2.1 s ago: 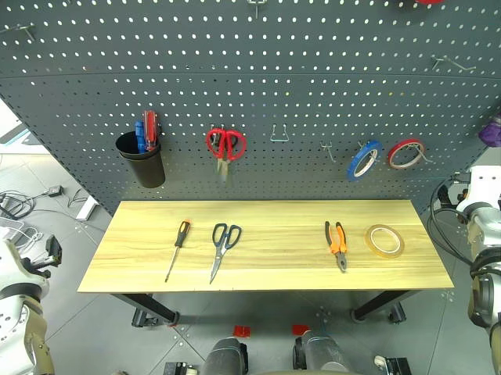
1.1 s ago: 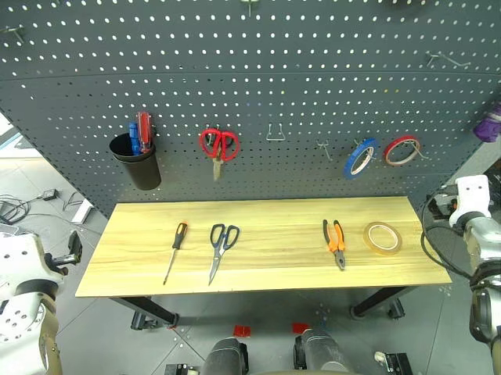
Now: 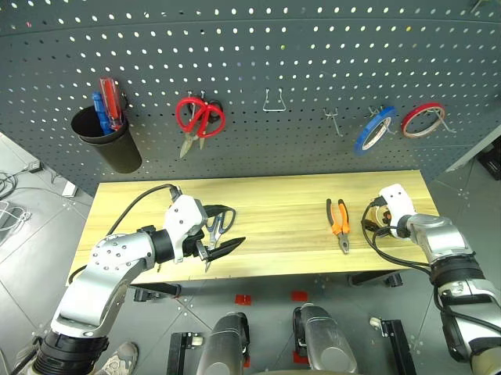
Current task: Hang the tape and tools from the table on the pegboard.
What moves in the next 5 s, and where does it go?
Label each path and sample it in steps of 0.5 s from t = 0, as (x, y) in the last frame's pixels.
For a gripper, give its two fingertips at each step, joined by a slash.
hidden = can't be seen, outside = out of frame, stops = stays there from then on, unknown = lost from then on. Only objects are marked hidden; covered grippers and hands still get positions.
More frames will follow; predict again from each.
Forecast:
yellow tape roll: (394, 216) (390, 214) (377, 197) (357, 162) (339, 123) (330, 121) (327, 121) stops
orange and black pliers: (339, 224) (339, 221) (339, 219) (339, 218) (340, 219) (338, 217) (328, 209) (309, 194) (290, 179) (260, 86) (248, 27)
blue-handled scissors: (218, 233) (216, 230) (215, 228) (215, 226) (215, 225) (214, 225) (211, 224) stops
black and orange screwdriver: (168, 234) (166, 230) (164, 228) (163, 227) (164, 227) (163, 227) (161, 227) stops
left gripper: (246, 237)/(233, 208) (267, 240)/(255, 206) (266, 234)/(252, 200) (259, 220)/(241, 188) (253, 212)/(234, 182) (240, 237)/(224, 205) (230, 264)/(219, 230) (229, 260)/(216, 228) (228, 256)/(213, 225) (227, 227)/(207, 198) (231, 191)/(206, 165)
right gripper: (365, 223)/(387, 206) (373, 217)/(384, 210) (360, 206)/(368, 201) (337, 181)/(343, 175) (319, 164)/(333, 153) (318, 199)/(342, 185) (319, 208)/(341, 201) (303, 202)/(320, 196) (288, 196)/(299, 192) (259, 113)/(270, 109) (245, 58)/(258, 53)

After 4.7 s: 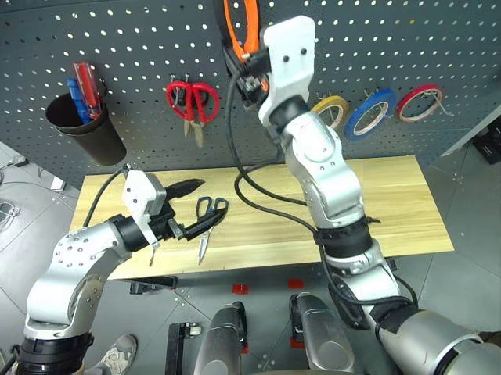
orange and black pliers: (246, 37) (249, 20) (254, 40) (261, 58) (269, 64) stops
blue-handled scissors: (209, 223) (208, 224) (208, 224) (209, 223) (211, 221) (213, 220) (210, 218) (205, 214) (204, 178) (198, 136) (193, 120)
left gripper: (227, 209)/(205, 181) (233, 178)/(207, 154) (233, 173)/(205, 150) (232, 170)/(203, 149) (221, 202)/(191, 187) (213, 228)/(186, 220) (212, 230)/(199, 226) (204, 225)/(198, 223) (203, 198)/(196, 194) (200, 163)/(194, 157) (188, 161)/(177, 157)
right gripper: (245, 70)/(258, 66) (246, 50)/(258, 45) (250, 69)/(262, 64) (255, 85)/(270, 80) (247, 160)/(262, 138) (241, 225)/(255, 190) (240, 243)/(252, 206) (246, 237)/(259, 201) (253, 196)/(271, 161) (247, 176)/(267, 137) (237, 188)/(256, 147)

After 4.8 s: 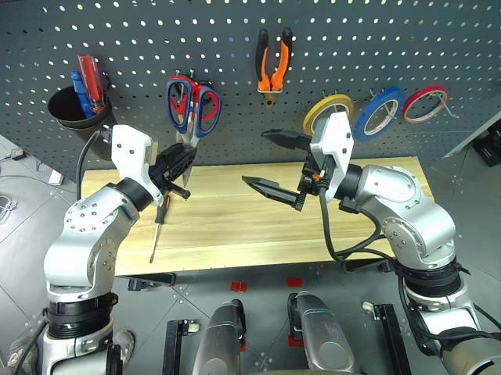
yellow tape roll: (328, 117) (328, 115) (327, 112) (333, 103) (331, 102) (332, 103) (331, 104) (332, 104) (333, 105) (331, 108) (328, 115)
orange and black pliers: (272, 67) (272, 64) (272, 62) (272, 47) (264, 45) (274, 46) (272, 48) (272, 49) (272, 51) (271, 55) (273, 64)
blue-handled scissors: (192, 123) (195, 115) (197, 107) (187, 96) (179, 98) (191, 96) (190, 97) (187, 96) (187, 98) (189, 101) (194, 107)
black and orange screwdriver: (159, 224) (159, 222) (158, 220) (152, 214) (138, 238) (125, 156) (61, 54) (38, 26) (41, 42) (41, 43) (54, 68)
left gripper: (196, 149)/(190, 145) (175, 180)/(158, 175) (155, 210)/(125, 205) (157, 208)/(147, 206) (146, 230)/(137, 227) (134, 152)/(123, 146) (70, 48)/(56, 39) (48, 13)/(34, 6) (51, 25)/(34, 18) (49, 23)/(33, 17) (78, 78)/(55, 76)
right gripper: (241, 177)/(261, 134) (230, 204)/(249, 165) (218, 231)/(236, 196) (209, 230)/(229, 193) (217, 221)/(235, 184) (216, 199)/(233, 155) (215, 159)/(237, 120) (203, 135)/(231, 98) (200, 131)/(228, 93) (201, 107)/(231, 71) (228, 134)/(257, 104)

